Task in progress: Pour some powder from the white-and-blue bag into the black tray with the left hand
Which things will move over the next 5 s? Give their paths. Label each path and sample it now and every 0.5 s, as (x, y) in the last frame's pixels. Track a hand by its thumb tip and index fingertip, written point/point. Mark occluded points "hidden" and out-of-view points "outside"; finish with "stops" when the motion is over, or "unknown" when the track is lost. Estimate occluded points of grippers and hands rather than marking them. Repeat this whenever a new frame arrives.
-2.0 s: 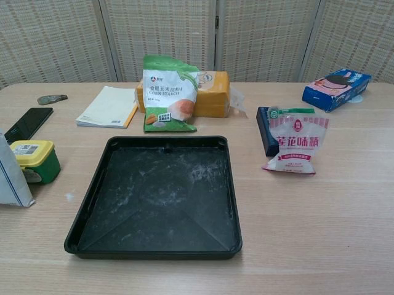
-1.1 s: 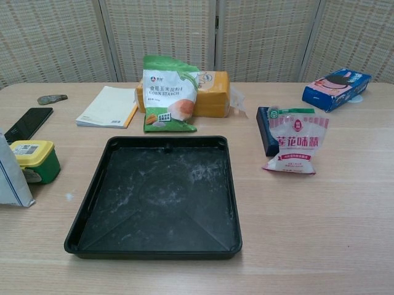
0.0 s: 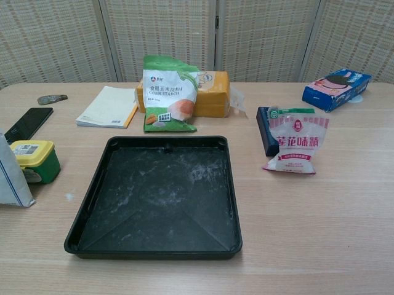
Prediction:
white-and-blue sugar bag: (9, 172) (9, 172) (9, 172) (8, 175) (7, 185) (6, 184) (5, 191) (6, 166) (11, 138) (25, 116) (43, 106)
left robot hand: outside outside outside outside outside outside outside outside outside (13, 144)/(7, 109) (34, 136)/(27, 102)

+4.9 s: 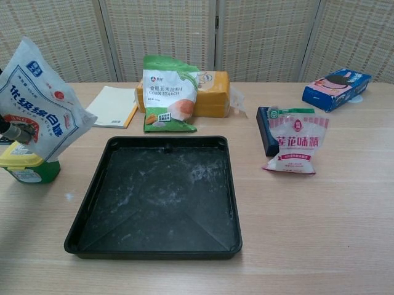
white-and-blue sugar bag: (40, 104) (57, 114) (63, 116) (70, 122) (72, 125) (73, 126) (71, 129) (70, 135) (64, 132) (33, 129) (18, 154)
left robot hand: (30, 136)/(24, 102) (47, 135)/(40, 100) (52, 133)/(47, 98) (58, 134)/(52, 99) (60, 134)/(54, 100) (58, 133)/(54, 100) (52, 131)/(52, 102) (49, 130)/(53, 108) (46, 135)/(43, 111) (30, 149)/(23, 121) (15, 177)/(7, 149)

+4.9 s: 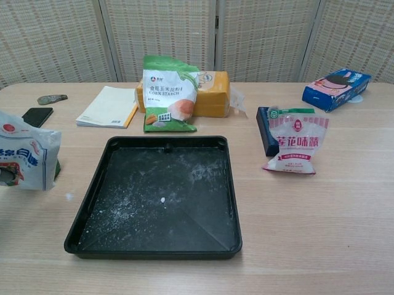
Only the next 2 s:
white-and-blue sugar bag: (19, 152) (15, 161) (15, 164) (22, 165) (29, 177)

